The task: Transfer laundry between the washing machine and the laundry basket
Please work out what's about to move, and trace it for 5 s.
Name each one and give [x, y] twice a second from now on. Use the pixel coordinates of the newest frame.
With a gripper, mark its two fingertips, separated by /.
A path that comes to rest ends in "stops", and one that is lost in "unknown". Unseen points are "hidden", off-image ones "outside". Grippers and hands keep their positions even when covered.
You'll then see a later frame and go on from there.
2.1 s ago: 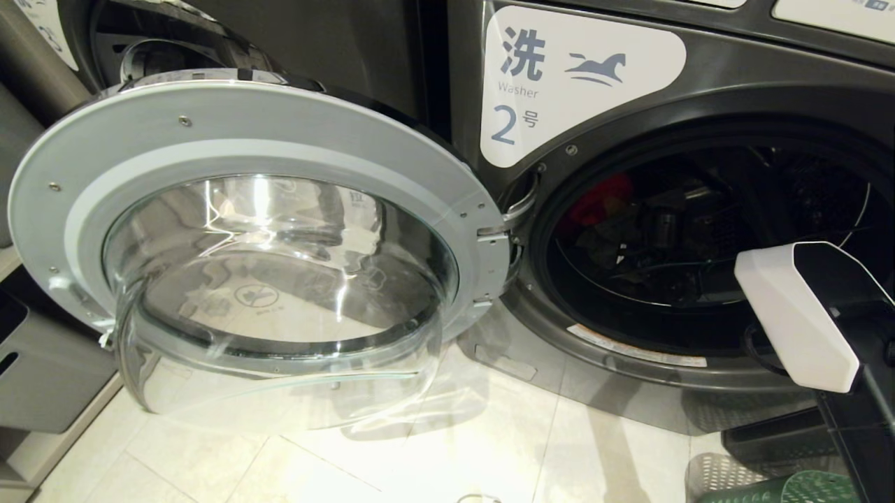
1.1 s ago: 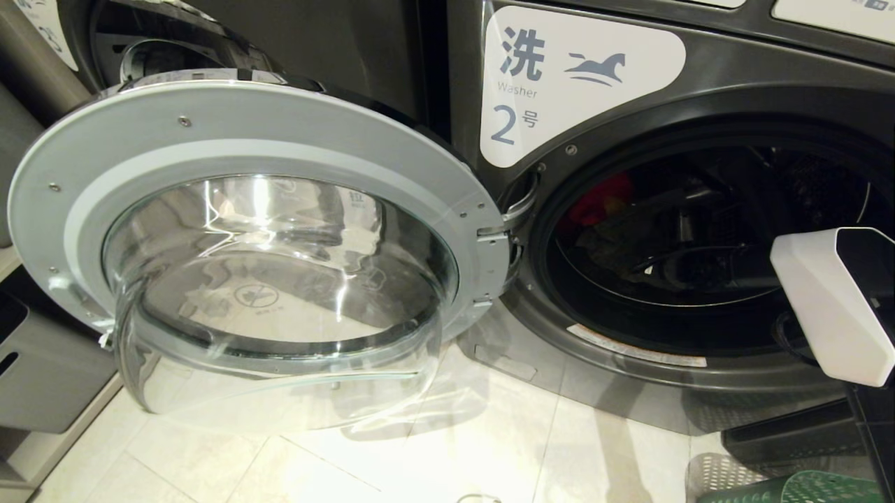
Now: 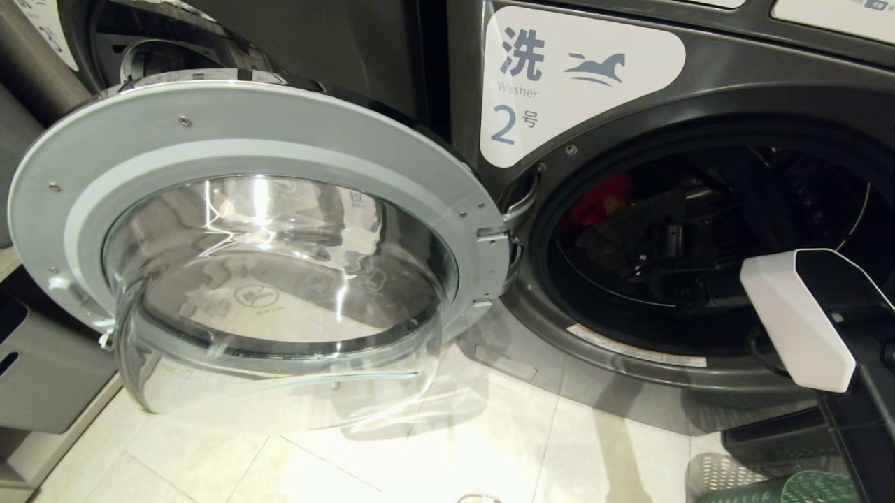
robot's right gripper: [647, 258]/[688, 272] [646, 265]/[691, 282] [654, 270]/[702, 289] [655, 265]/[703, 285] [646, 256]/[693, 275] [629, 256]/[675, 274] [623, 257]/[669, 274] [622, 252]/[668, 270] [624, 242]/[671, 257] [626, 237]/[674, 253] [627, 236]/[676, 249]

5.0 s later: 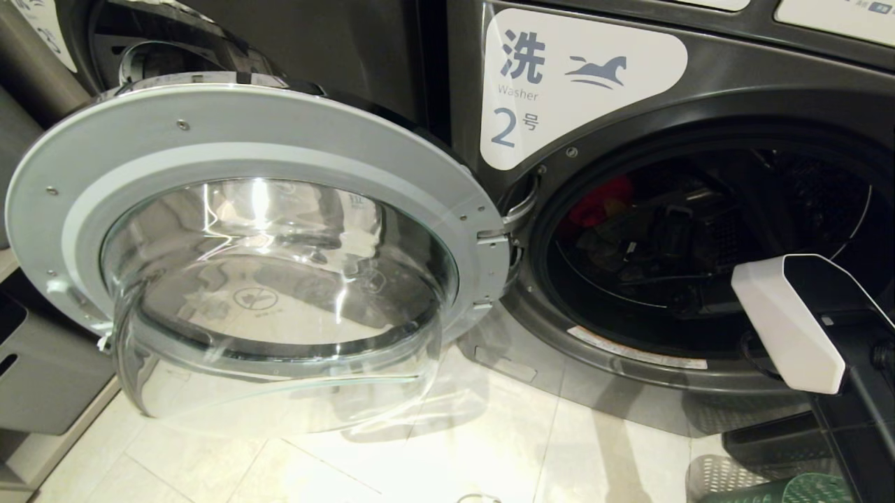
grey-green denim garment: [636, 238] [636, 238] [636, 238] [636, 238] [639, 242] [644, 252] [650, 263] stops
robot's right gripper: [627, 236]/[676, 249] [626, 235]/[675, 249] [610, 233]/[662, 245] [617, 242]/[679, 253] [642, 273]/[714, 284] [655, 331]/[737, 336] [661, 339]/[745, 344] [667, 367]/[752, 371] [631, 347]/[705, 359] [631, 318]/[698, 335] [633, 291]/[693, 308]

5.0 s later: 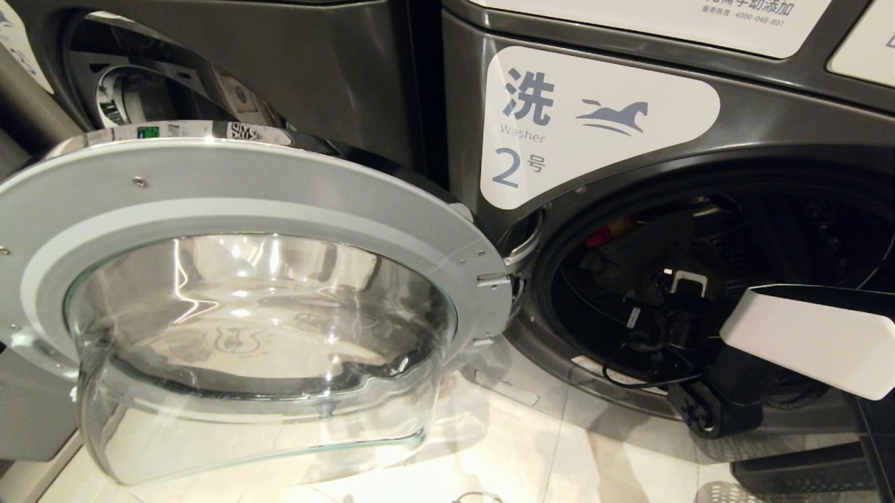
robot's right gripper: [633, 291]/[693, 308] [618, 260]/[671, 274] [617, 259]/[669, 270] [616, 249]/[666, 261] [603, 241]/[650, 252] [596, 237]/[643, 246] [593, 248]/[639, 257] [601, 252]/[634, 258] [622, 256]/[624, 256] [631, 241]/[634, 241] [633, 255]/[636, 255]

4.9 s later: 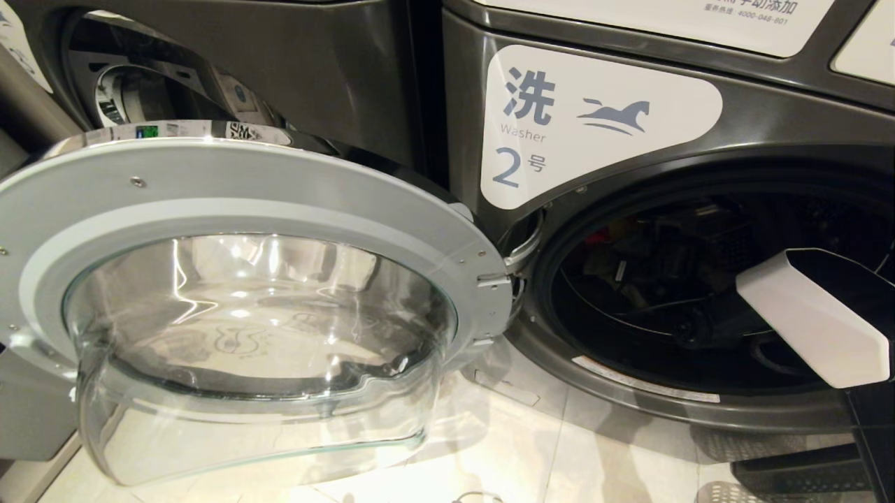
grey-green denim garment: [652, 265] [649, 272] [648, 278] [649, 284] [648, 297] [668, 320] [701, 340] [764, 373] [786, 429] [801, 452] [794, 450]
robot's right gripper: [634, 254]/[636, 255] [632, 265]/[635, 265] [637, 275]/[640, 276] [659, 283]/[662, 283] [662, 320]/[666, 320] [697, 347]/[701, 347] [787, 304]/[793, 303] outside outside outside outside

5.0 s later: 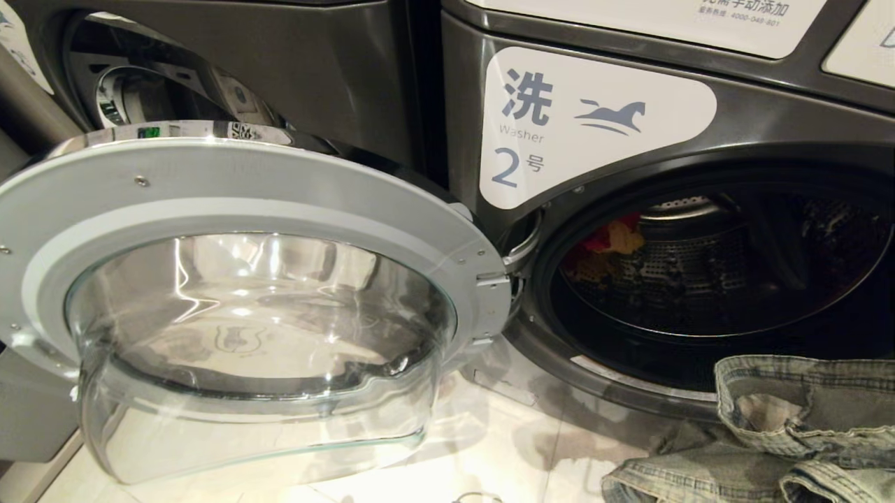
grey-green denim garment: [794, 450] [803, 455] [810, 457] [815, 453] [823, 456] [842, 480] [853, 491] [856, 497] [867, 487] stops

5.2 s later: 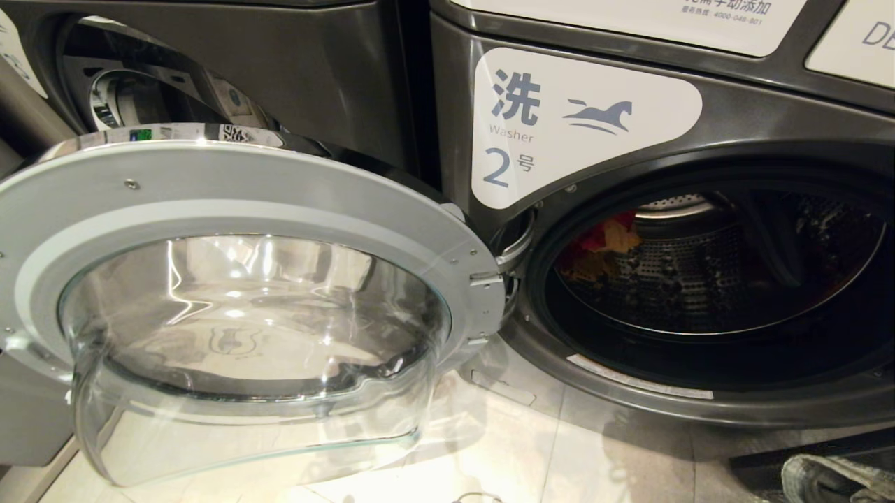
grey-green denim garment: [870, 493] hidden hidden [850, 486] [848, 492] [834, 490] hidden hidden [834, 500] [843, 495] [794, 499]

